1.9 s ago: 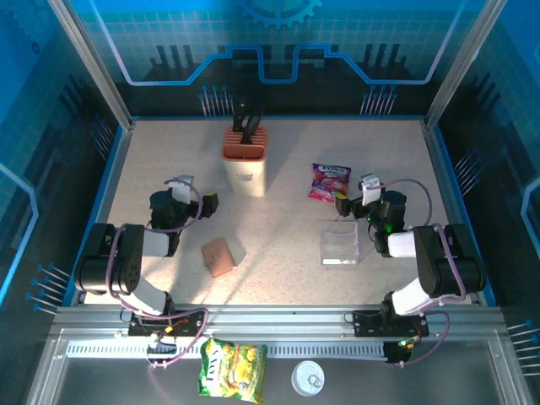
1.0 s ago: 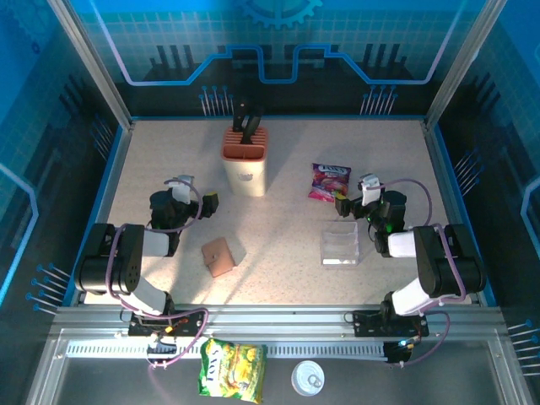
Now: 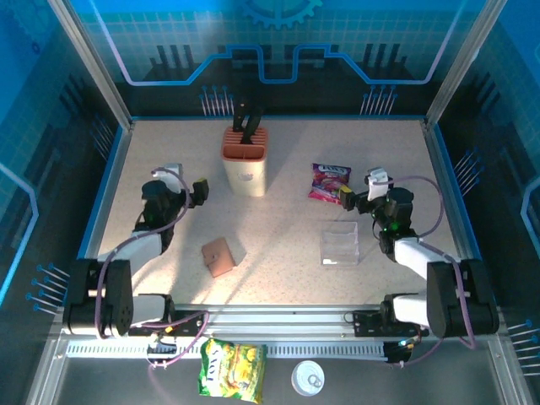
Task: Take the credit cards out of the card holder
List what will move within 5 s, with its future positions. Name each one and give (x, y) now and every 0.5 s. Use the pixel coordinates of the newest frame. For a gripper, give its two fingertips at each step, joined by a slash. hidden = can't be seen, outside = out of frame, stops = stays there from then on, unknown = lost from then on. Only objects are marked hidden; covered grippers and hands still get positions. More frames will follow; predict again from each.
clear plastic box: (340, 243) (340, 243) (340, 243) (340, 243) (340, 243) (339, 243) (338, 244) (337, 244) (336, 244) (333, 245) (320, 239)
robot's left gripper: (174, 180)/(202, 180) (169, 181)/(197, 175) (175, 192)/(203, 186) (176, 194)/(204, 189) (175, 193)/(203, 188) (174, 192)/(202, 188) (174, 194)/(202, 189) (174, 202)/(201, 196) stops
robot's right gripper: (345, 187)/(372, 178) (340, 188)/(365, 183) (354, 214)/(369, 215) (355, 227)/(362, 228) (354, 230)/(359, 230) (355, 230)/(358, 230) (354, 230)/(354, 230) (328, 219)/(328, 219) (347, 227)/(355, 227) (350, 231)/(351, 231) (335, 224)/(335, 224)

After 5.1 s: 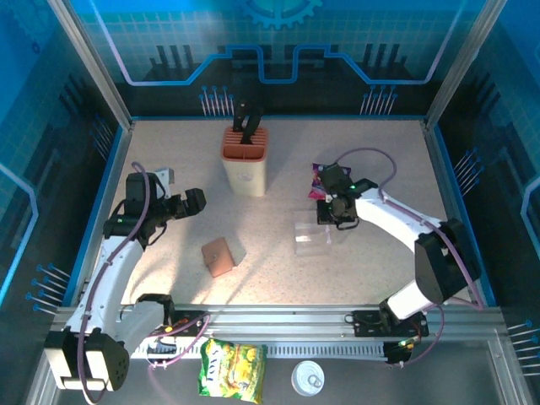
clear plastic box: (312, 233) (297, 216) (294, 208) stops
robot's left gripper: (173, 204)/(201, 197) (174, 205)/(201, 198) (172, 205)/(200, 198) (182, 209)/(209, 203) (202, 223)/(227, 219) (231, 239)/(253, 237) (228, 239)/(252, 236) (209, 251)/(235, 244) (206, 259)/(232, 251) (220, 274)/(247, 266) (245, 244)/(272, 239)
robot's right gripper: (327, 218)/(328, 218) (313, 202)/(313, 202) (311, 196)/(311, 196) (308, 192)/(316, 192) (286, 214)/(295, 212) (288, 240)/(296, 239) (288, 239)/(297, 238) (286, 242)/(295, 240) (281, 240)/(291, 238) (281, 241)/(291, 238) (284, 239)/(295, 236)

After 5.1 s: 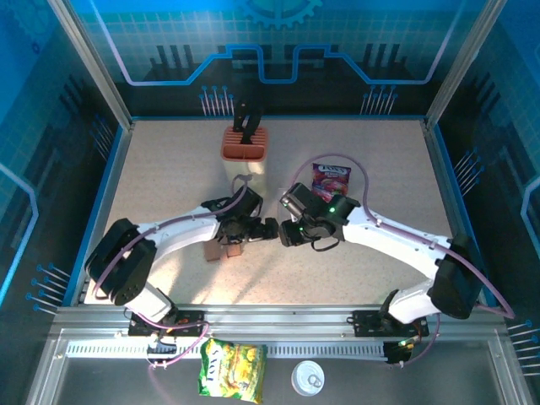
pink leather card holder: (222, 246) (221, 248) (223, 259) (234, 264) (249, 262) (267, 261) (278, 262) stops
robot's left gripper: (245, 238)/(273, 234) (225, 227)/(254, 229) (214, 249)/(243, 252) (219, 265)/(247, 269) (226, 265)/(249, 266) (259, 262)/(283, 261) (265, 263)/(288, 260) (256, 260)/(273, 256) (247, 260)/(256, 255) (247, 262)/(253, 258) (251, 263)/(255, 260)
robot's right gripper: (286, 237)/(297, 234) (291, 237)/(302, 234) (297, 242)/(308, 239) (296, 243)/(308, 240) (297, 242)/(309, 239) (303, 239)/(315, 237) (300, 240)/(311, 237) (289, 247)/(300, 245) (283, 260)/(292, 258) (278, 262)/(286, 260) (279, 264)/(288, 261)

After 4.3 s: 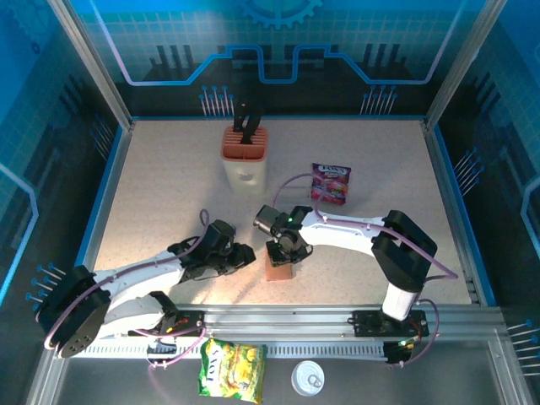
robot's left gripper: (247, 262)/(253, 258) (247, 262)/(252, 259) (256, 265)/(259, 264) (266, 263)/(268, 262) (271, 264)/(271, 263) (270, 264)/(272, 263) (271, 264)/(272, 263) (267, 258)/(271, 256) (258, 243)/(263, 241) (254, 243)/(259, 240) (254, 246)/(258, 244)
robot's right gripper: (278, 262)/(287, 260) (279, 263)/(288, 261) (277, 264)/(288, 262) (281, 264)/(285, 263) (283, 263)/(286, 262) (296, 259)/(302, 258) (294, 263)/(298, 262) (300, 258)/(301, 258) (302, 251)/(302, 251) (286, 246)/(286, 246) (289, 244)/(290, 244)

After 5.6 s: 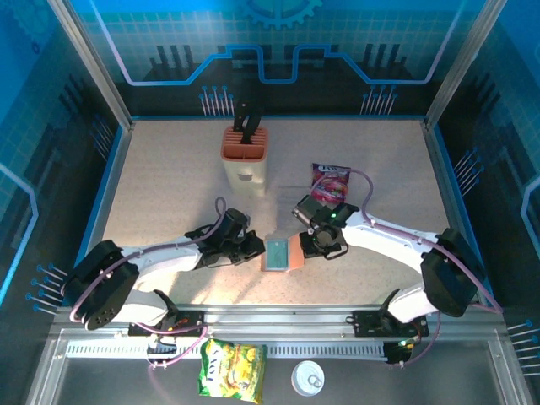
robot's right gripper: (312, 251)/(313, 251) (316, 254)/(318, 254) (318, 257)/(330, 254) (317, 251)/(331, 247) (295, 242)/(309, 237) (276, 256)/(290, 252) (297, 255)/(316, 249) (302, 259)/(321, 253) (300, 260)/(323, 253) (299, 261)/(322, 255) (298, 257)/(318, 252)

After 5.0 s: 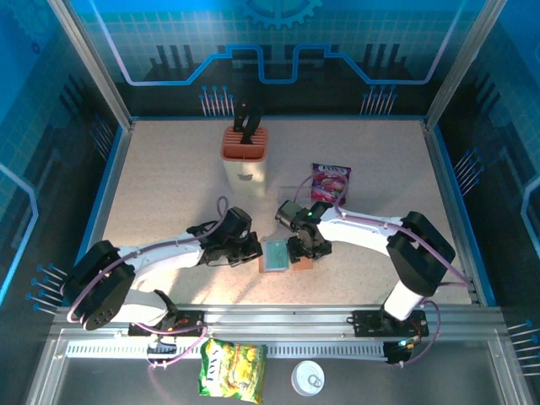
robot's left gripper: (260, 254)/(260, 254) (268, 257)/(268, 257) (270, 257)/(270, 257) (269, 258)/(269, 258) (269, 258)/(269, 258) (267, 258)/(267, 258) (264, 260)/(264, 260) (266, 251)/(266, 251) (273, 253)/(273, 253) stops
robot's right gripper: (298, 257)/(318, 252) (283, 251)/(299, 248) (281, 255)/(291, 254) (279, 253)/(287, 253) (279, 254)/(286, 254) (280, 255)/(287, 255) (283, 255)/(290, 255) (285, 252)/(292, 253) (289, 253)/(296, 254) (288, 254)/(294, 256) (288, 255)/(291, 256)

